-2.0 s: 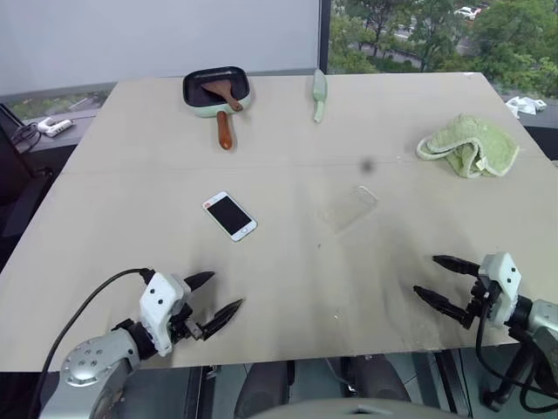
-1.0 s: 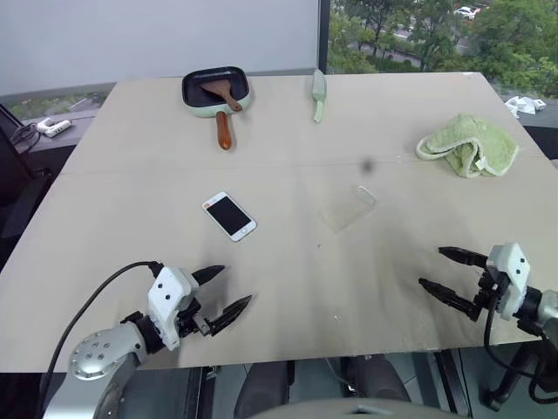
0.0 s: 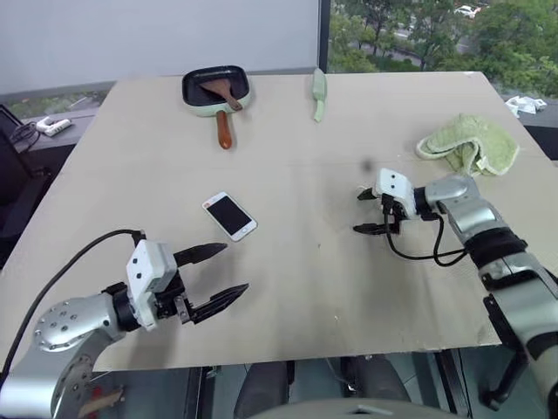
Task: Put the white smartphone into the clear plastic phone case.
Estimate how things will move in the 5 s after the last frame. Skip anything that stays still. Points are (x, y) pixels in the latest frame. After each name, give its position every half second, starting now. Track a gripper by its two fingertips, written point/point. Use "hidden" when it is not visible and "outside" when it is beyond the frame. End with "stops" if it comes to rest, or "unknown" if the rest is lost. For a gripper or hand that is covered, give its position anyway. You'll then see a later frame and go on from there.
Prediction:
white smartphone: (229, 216) (229, 216) (229, 216) (229, 216) (229, 216) (229, 216) (229, 216) (237, 212) (248, 209) (287, 214) (321, 219)
clear plastic phone case: (348, 209) (357, 206) (359, 240) (355, 251) (351, 259) (351, 259) (351, 259) (358, 260) (366, 261) stops
left gripper: (228, 245)/(249, 284) (229, 239)/(253, 278) (236, 237)/(258, 277) (234, 238)/(257, 277) (229, 237)/(253, 273) (206, 232)/(232, 260) (192, 209)/(220, 231) (199, 197)/(224, 220) (209, 188)/(231, 210) (260, 199)/(278, 224) (306, 205)/(322, 232)
right gripper: (357, 197)/(352, 228) (363, 216)/(362, 220) (363, 255)/(362, 258) (358, 252)/(360, 276) (350, 239)/(351, 281) (318, 217)/(308, 257) (329, 209)/(317, 251) (341, 206)/(327, 247) (350, 203)/(335, 244) (353, 201)/(336, 241) (356, 200)/(337, 238)

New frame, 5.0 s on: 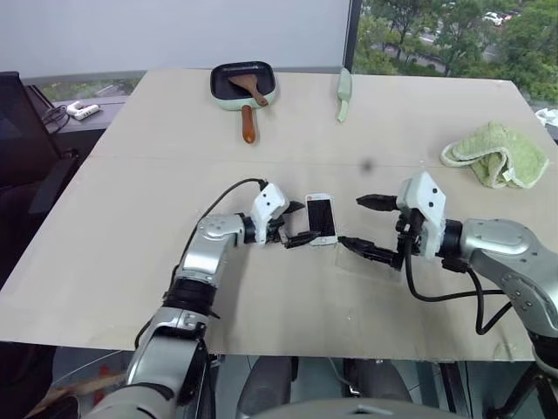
white smartphone: (321, 219) (323, 221) (323, 220) (336, 213) (340, 198) (337, 189) (332, 189) (334, 189) (341, 186) (344, 184) (344, 193)
clear plastic phone case: (370, 263) (364, 262) (363, 261) (370, 263) (366, 262) (357, 259) (353, 259) (352, 258) (357, 259) stops
left gripper: (306, 205)/(322, 232) (308, 207)/(324, 237) (286, 216)/(301, 246) (308, 205)/(324, 233) (324, 193)/(346, 214) (312, 183)/(336, 204) (228, 188)/(248, 218) (209, 188)/(230, 221) (218, 187)/(237, 220) (225, 192)/(242, 225) (230, 193)/(246, 227)
right gripper: (356, 200)/(337, 238) (357, 201)/(338, 239) (359, 203)/(339, 240) (363, 201)/(343, 238) (375, 196)/(352, 227) (376, 188)/(348, 213) (351, 187)/(318, 203) (346, 186)/(312, 196) (358, 187)/(333, 196) (360, 188)/(337, 197) (371, 202)/(355, 216)

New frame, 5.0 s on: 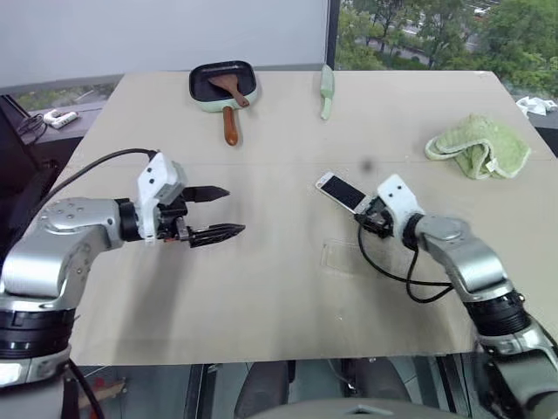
white smartphone: (344, 193) (337, 192) (337, 192) (335, 193) (341, 203) (361, 224) (365, 243) (369, 256) (370, 259) stops
left gripper: (230, 193)/(246, 227) (258, 191)/(271, 224) (248, 190)/(262, 224) (245, 187)/(261, 221) (251, 183)/(266, 218) (284, 190)/(293, 221) (324, 222)/(323, 231) (331, 236)/(331, 239) (340, 244)/(339, 247) (347, 246)/(346, 249) (344, 250)/(343, 253)
right gripper: (371, 202)/(355, 216) (377, 192)/(355, 218) (361, 188)/(339, 209) (358, 190)/(340, 211) (364, 198)/(350, 223) (386, 215)/(376, 247) (387, 231)/(381, 264) (390, 240)/(387, 276) (390, 242)/(388, 278) (389, 246)/(387, 280) (393, 255)/(390, 280)

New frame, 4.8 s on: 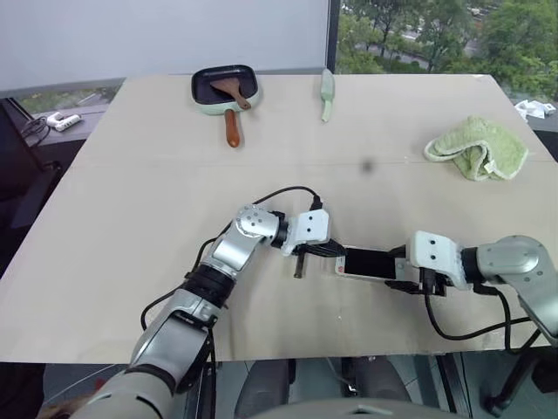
white smartphone: (370, 263) (370, 263) (370, 263) (366, 261) (359, 257) (356, 257) (356, 258) (356, 258) (356, 258) (353, 260) (352, 261)
left gripper: (347, 251)/(346, 254) (338, 248)/(338, 251) (330, 245)/(330, 248) (321, 253)/(320, 255) (323, 256)/(322, 258) (331, 248)/(330, 251) (346, 249)/(345, 252) (340, 256)/(339, 258) (343, 258)/(342, 261) stops
right gripper: (388, 251)/(385, 282) (400, 260)/(398, 277) (412, 269)/(412, 272) (403, 264)/(402, 267) (394, 259)/(393, 262) (389, 250)/(388, 254) (384, 247)/(384, 251) (372, 244)/(371, 248) (378, 245)/(378, 249) (373, 249)/(372, 252) (370, 253)/(370, 256)

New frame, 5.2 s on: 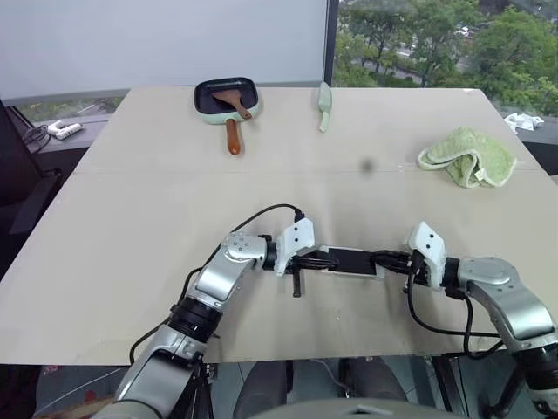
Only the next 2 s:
left gripper: (339, 261)/(338, 264) (341, 260)/(340, 263) (320, 257)/(324, 269) (293, 253)/(304, 277) (267, 249)/(283, 285)
right gripper: (370, 255)/(370, 258) (367, 269)/(366, 272) (386, 271)/(381, 283) (410, 270)/(400, 292) (434, 268)/(419, 300)

